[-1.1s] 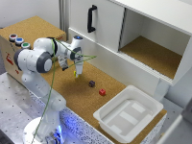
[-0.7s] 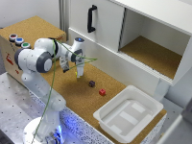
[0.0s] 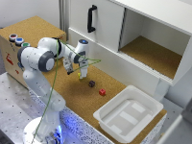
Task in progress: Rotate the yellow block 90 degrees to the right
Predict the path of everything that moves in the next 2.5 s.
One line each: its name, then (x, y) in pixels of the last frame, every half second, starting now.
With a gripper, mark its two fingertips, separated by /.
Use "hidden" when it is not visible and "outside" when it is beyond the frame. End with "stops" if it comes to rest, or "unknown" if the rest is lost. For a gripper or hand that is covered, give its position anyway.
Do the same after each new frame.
yellow block: (81, 76) (77, 76) (78, 76) stops
gripper: (82, 74)/(82, 72) (78, 74)/(78, 71) (78, 75)/(80, 73) (79, 76)/(81, 73) (76, 73)/(81, 67) (75, 69)/(78, 62)

